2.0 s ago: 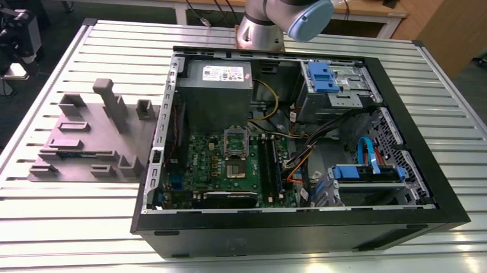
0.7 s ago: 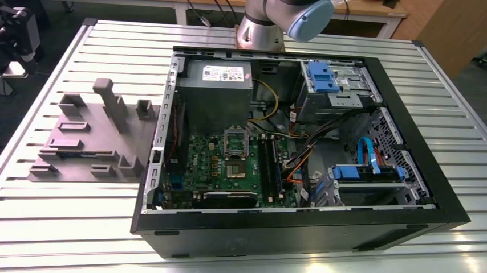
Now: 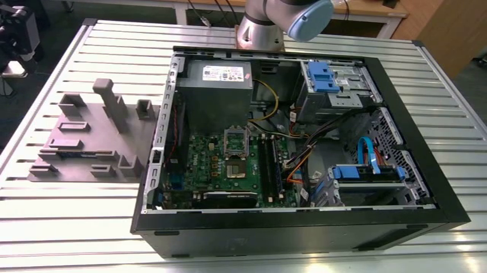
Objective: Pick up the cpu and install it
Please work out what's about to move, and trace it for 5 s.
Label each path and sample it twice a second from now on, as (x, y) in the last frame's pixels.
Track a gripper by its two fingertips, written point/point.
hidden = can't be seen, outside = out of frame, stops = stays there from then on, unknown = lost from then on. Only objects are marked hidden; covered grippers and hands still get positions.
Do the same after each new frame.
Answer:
silver-topped CPU chip: (13, 69) (12, 68) (11, 67) (11, 67) (10, 66) (10, 65) (9, 65) (8, 63) stops
gripper: (31, 74)/(6, 73) (30, 73)/(4, 72) (30, 72)/(4, 72) (29, 72)/(4, 71) (29, 71)/(3, 71) (29, 71)/(3, 70) (28, 70)/(2, 69) (27, 69)/(1, 68) stops

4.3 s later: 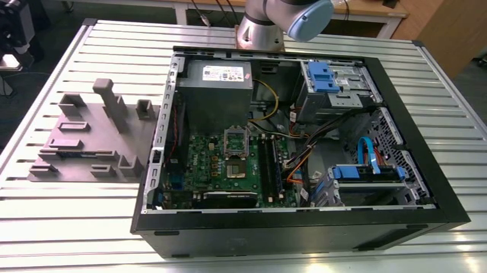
silver-topped CPU chip: (8, 62) (7, 61) (6, 61) (6, 60) (5, 59) (5, 58) (4, 57) (3, 56) stops
gripper: (26, 68)/(0, 67) (26, 67)/outside (25, 66)/outside (24, 65)/outside (24, 64)/outside (23, 64)/outside (23, 63)/outside (22, 62)/outside (21, 60)/outside stops

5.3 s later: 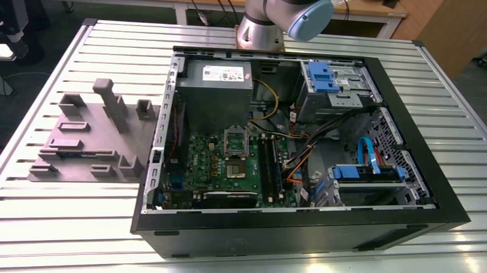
silver-topped CPU chip: (2, 52) (3, 52) (4, 52) (5, 52) (6, 52) (7, 52) (8, 52) (9, 52) stops
gripper: (19, 57)/outside (21, 57)/outside (22, 57)/outside (24, 57)/outside (25, 58)/outside (25, 58)/outside (26, 58)/outside (27, 58)/outside stops

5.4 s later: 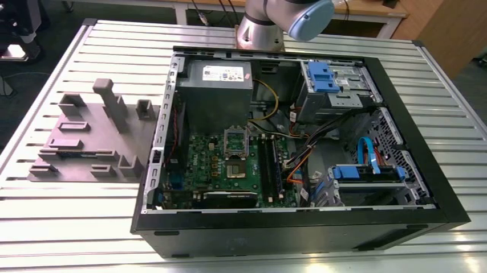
silver-topped CPU chip: (14, 52) (16, 52) (18, 52) (21, 52) (23, 52) (24, 53) (25, 53) (26, 53) (28, 53) stops
gripper: (32, 58)/(4, 57) (33, 58)/(5, 57) (35, 58)/(8, 57) (40, 58)/(12, 57) (41, 58)/(13, 57) (41, 58)/(14, 57) (42, 58)/(15, 57) (44, 58)/(17, 57) (45, 58)/(18, 57) (47, 58)/(20, 57) (49, 58)/(22, 57)

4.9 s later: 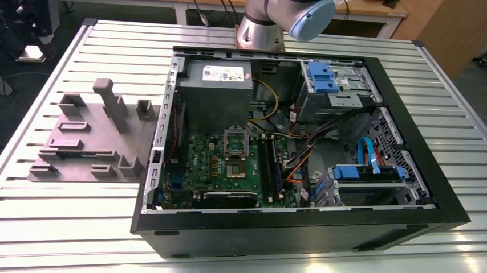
silver-topped CPU chip: (31, 53) (32, 53) (32, 53) (34, 53) (35, 53) (36, 53) (37, 53) (37, 53) (39, 53) stops
gripper: (49, 58)/(22, 57) (49, 58)/(22, 58) (49, 58)/(22, 58) (50, 58)/(23, 57) (51, 58)/(24, 58) (53, 58)/(26, 58) (54, 58)/(27, 58) (54, 58)/(27, 58) (55, 58)/(28, 58) (57, 58)/(30, 58) (59, 58)/(32, 58)

